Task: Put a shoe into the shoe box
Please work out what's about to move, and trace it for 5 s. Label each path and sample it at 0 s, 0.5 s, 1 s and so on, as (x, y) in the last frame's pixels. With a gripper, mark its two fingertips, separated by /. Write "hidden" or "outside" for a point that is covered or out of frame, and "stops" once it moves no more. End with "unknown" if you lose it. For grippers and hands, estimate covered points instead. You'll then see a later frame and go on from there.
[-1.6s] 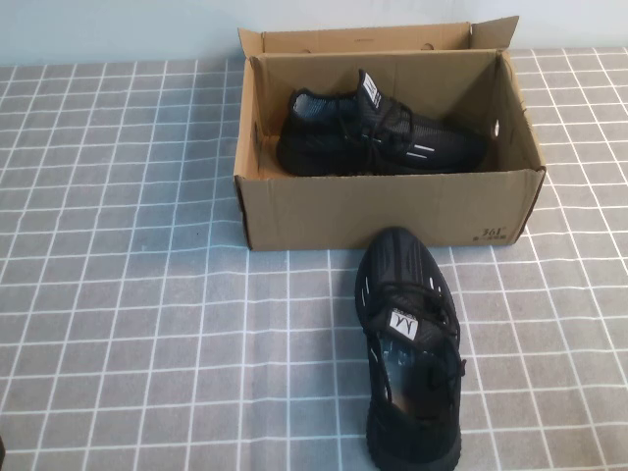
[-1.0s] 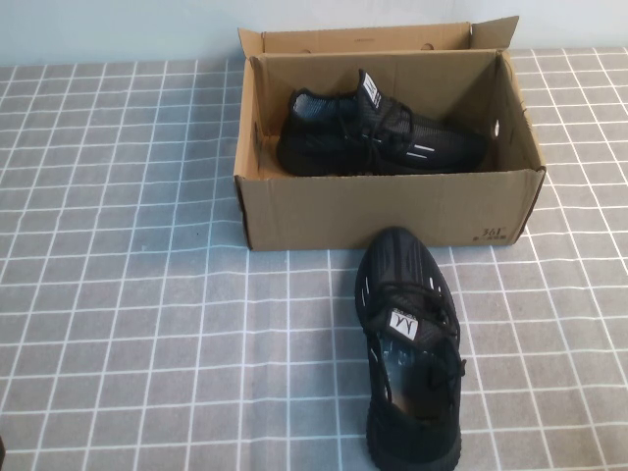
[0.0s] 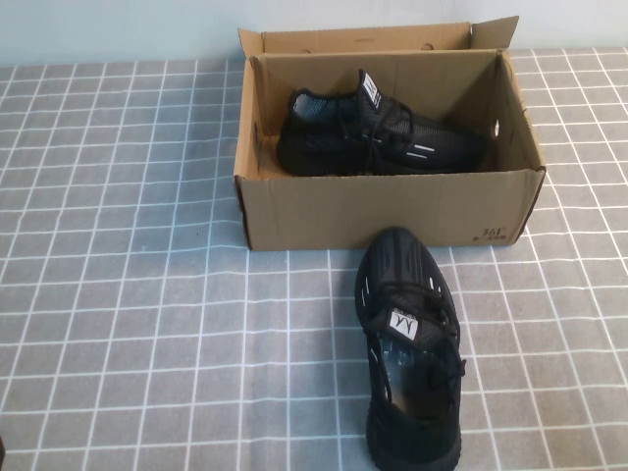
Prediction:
black sneaker: (410, 349) (410, 349) (410, 349) (410, 349) (410, 349) (410, 349) (412, 349) (435, 340) (466, 324) (456, 325) (437, 326)
robot's right gripper: outside outside outside (488, 367)/(489, 367) (404, 353)/(417, 302) (400, 350)/(411, 300) (405, 329)/(413, 299) (418, 293)/(419, 290) (448, 235)/(448, 231) (436, 241)/(436, 237) (422, 253)/(423, 249)

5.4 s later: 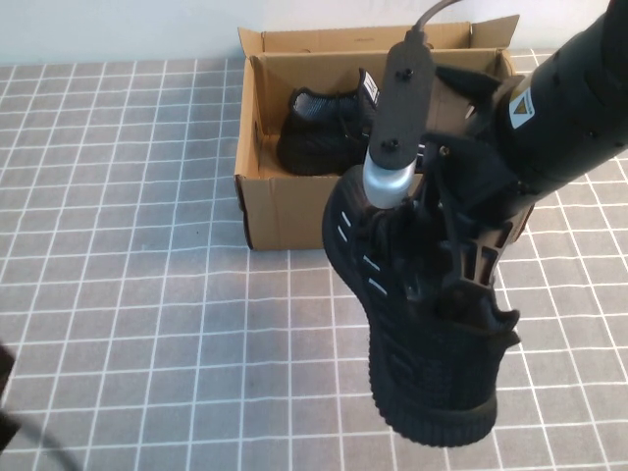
black sneaker: (420, 304) (446, 255) (483, 169) (465, 199) (465, 206) (466, 206) (477, 204) (489, 201) (479, 192) (449, 140) (422, 83)
robot's left gripper: outside (159, 217)/(159, 217) (250, 132)/(250, 132) (300, 75)/(310, 91) (340, 103)/(352, 145) (384, 116)/(388, 166) (417, 124)/(419, 173) (436, 150)/(439, 189) (435, 173)/(435, 175) (418, 136)/(419, 137) (407, 41)/(408, 43)
robot's right gripper: (411, 233)/(411, 229) (442, 184)/(443, 181) (482, 99)/(483, 96) (438, 123)/(438, 119) (433, 136)/(432, 133) (428, 136)/(427, 132) (432, 138)/(430, 135) (438, 146)/(437, 142) (440, 138)/(439, 131) (501, 107)/(512, 67) (617, 28)/(617, 28)

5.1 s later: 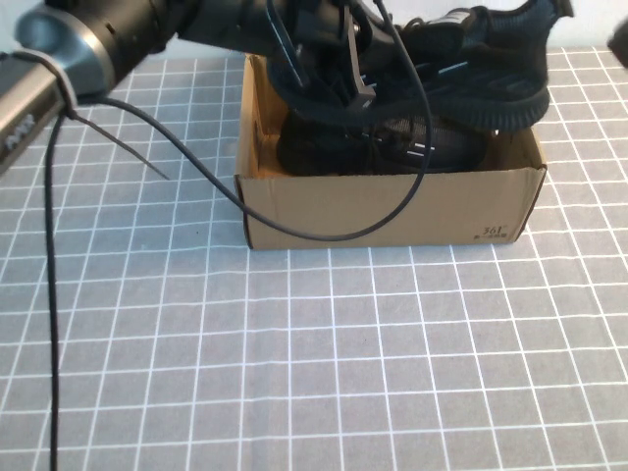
black sneaker: (417, 72) (407, 120) (406, 136) (404, 152) (400, 157) (395, 162) stops
robot's left gripper: (403, 44)/(404, 45) (398, 93)/(399, 94) (397, 125)/(397, 127) (401, 147)/(402, 148) (395, 132)/(408, 159) (380, 38)/(387, 43) outside (94, 159)/(94, 159) (18, 349)/(18, 349) (71, 405)/(71, 405) (76, 409)/(76, 409)
robot's right gripper: (623, 54)/(623, 54) outside outside outside outside outside outside outside outside outside outside

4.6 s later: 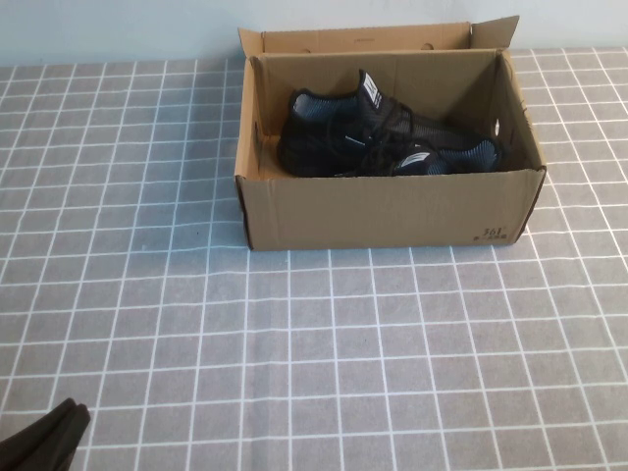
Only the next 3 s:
robot's left gripper: (75, 408)/(75, 408) (76, 409)/(76, 409) (76, 410)/(76, 410) (77, 410)/(77, 410) (77, 411)/(77, 411) outside (12, 444)/(12, 444)

